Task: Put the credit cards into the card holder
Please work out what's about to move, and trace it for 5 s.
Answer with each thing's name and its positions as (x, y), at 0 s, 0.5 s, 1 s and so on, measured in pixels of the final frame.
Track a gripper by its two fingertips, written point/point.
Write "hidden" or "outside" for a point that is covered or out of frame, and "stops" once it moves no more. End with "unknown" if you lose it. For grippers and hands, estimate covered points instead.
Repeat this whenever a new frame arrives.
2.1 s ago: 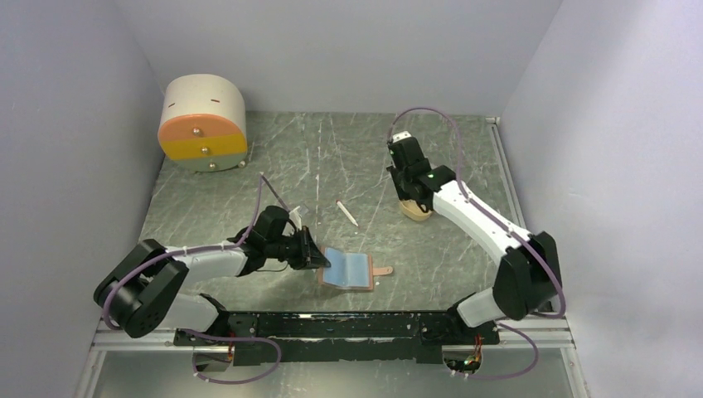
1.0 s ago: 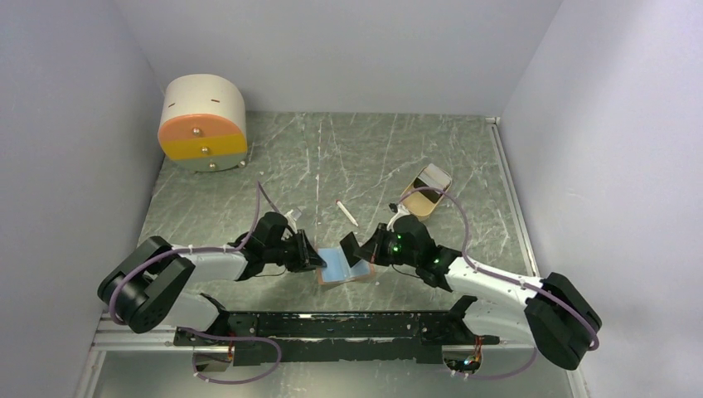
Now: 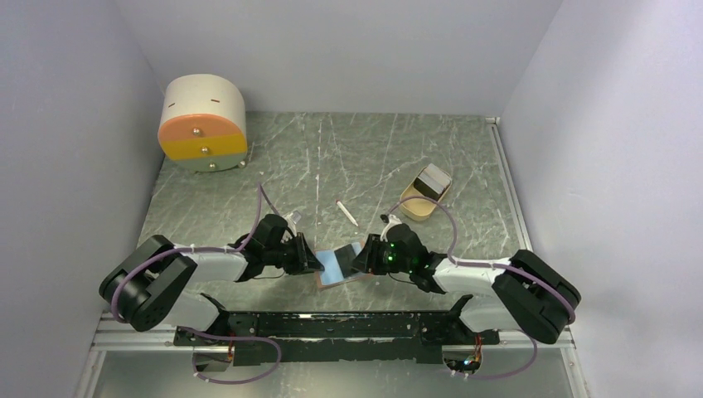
robot's right gripper: (351, 264)/(357, 264) (352, 266)/(353, 266) (345, 268)/(346, 268) (338, 266)/(339, 266) (349, 260)/(349, 260) (353, 260)/(353, 260) (351, 265)/(351, 265) (348, 268)/(348, 268) (345, 268)/(346, 268) (350, 260)/(355, 260) (344, 259)/(349, 260)

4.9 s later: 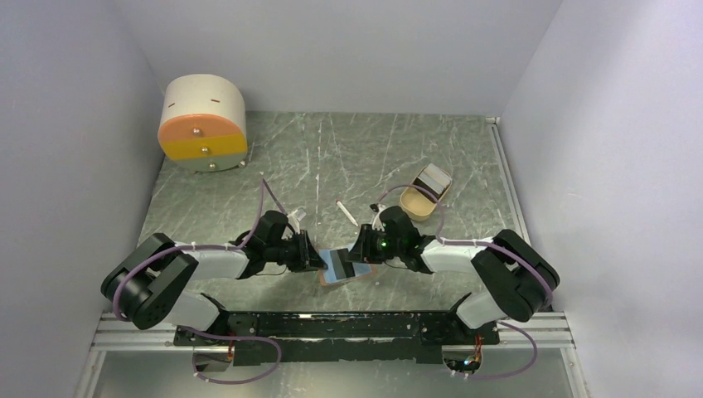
robot's left gripper: (325, 267)/(327, 266) (327, 268)/(329, 268) (327, 266)/(330, 265) (328, 262)/(331, 261) (329, 262)/(329, 262) (329, 263)/(331, 263) (333, 264)/(335, 264) (334, 261)/(335, 261) (343, 260)/(343, 260) (338, 265)/(339, 265) (338, 259)/(338, 259)
robot's right gripper: (346, 258)/(351, 259) (337, 261)/(342, 261) (336, 260)/(342, 261) (348, 252)/(352, 252) (350, 256)/(353, 256) (349, 257)/(352, 257) (347, 257)/(350, 257) (339, 262)/(342, 262) (345, 258)/(352, 258) (369, 239)/(381, 239) (367, 233)/(373, 232)

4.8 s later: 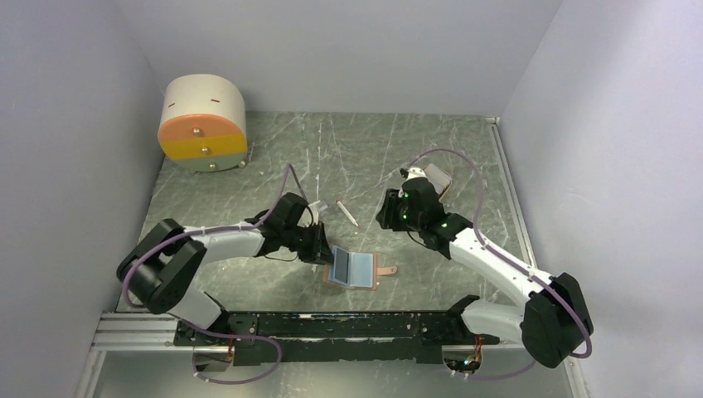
robot's right gripper: (377, 217)/(388, 217) (357, 258)/(361, 258) (347, 255)/(351, 255) (350, 248)/(356, 248) (347, 225)/(359, 225) (333, 251)/(347, 250) (353, 248)/(368, 247) (393, 196)/(418, 195) (416, 182)/(438, 172) (424, 189)/(443, 174) (428, 188)/(446, 174)

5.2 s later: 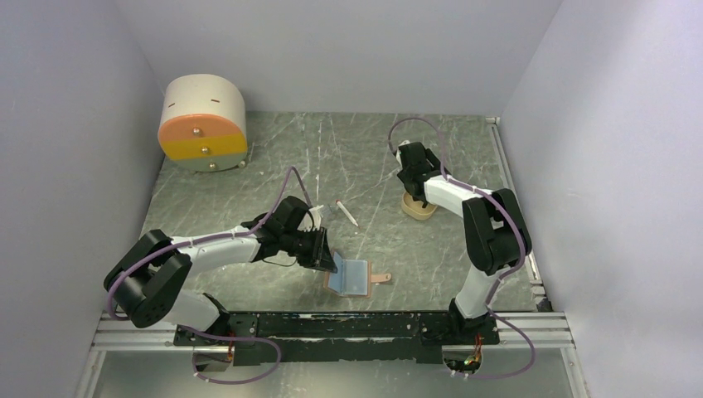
black credit card: hidden hidden hidden hidden hidden (388, 197) (357, 235) (351, 249) (349, 254) (348, 260) (348, 263)
robot's right gripper: (429, 187)/(446, 174) (431, 183)/(442, 175) (433, 182)/(437, 179) (428, 187)/(428, 187) (420, 189)/(420, 189) (390, 196)/(390, 196) (361, 241)/(361, 241) (355, 250)/(355, 250) (353, 255)/(353, 255) (351, 261)/(351, 261) (352, 264)/(352, 264)

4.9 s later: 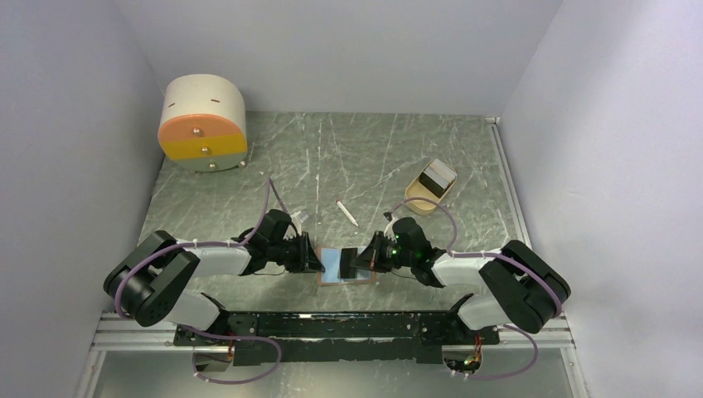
black credit card: (348, 263) (344, 264) (343, 264) (342, 263) (343, 264) (334, 265) stops
robot's right gripper: (352, 264)/(352, 264) (348, 266)/(348, 266) (345, 261)/(349, 262) stops

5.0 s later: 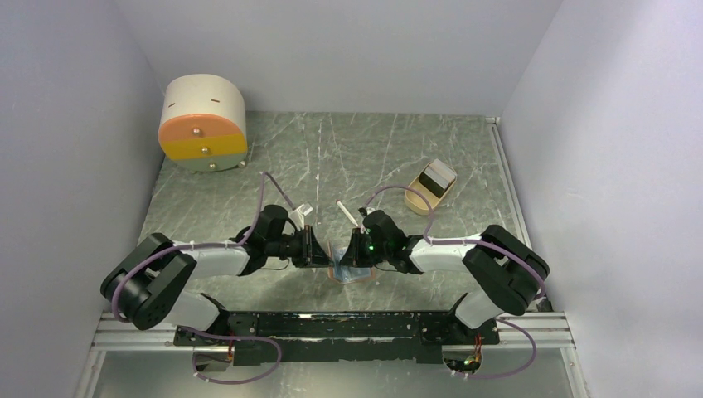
black credit card: (334, 259) hidden hidden hidden hidden hidden (355, 264) stops
robot's right gripper: (341, 262)/(342, 262) (341, 262)/(342, 262) (337, 261)/(339, 261) (341, 256)/(344, 256) (344, 260)/(346, 260) (343, 258)/(347, 257) (367, 221)/(382, 220) (413, 188)/(431, 186) (428, 188)/(443, 180) (428, 178)/(443, 168) (429, 183)/(443, 171)

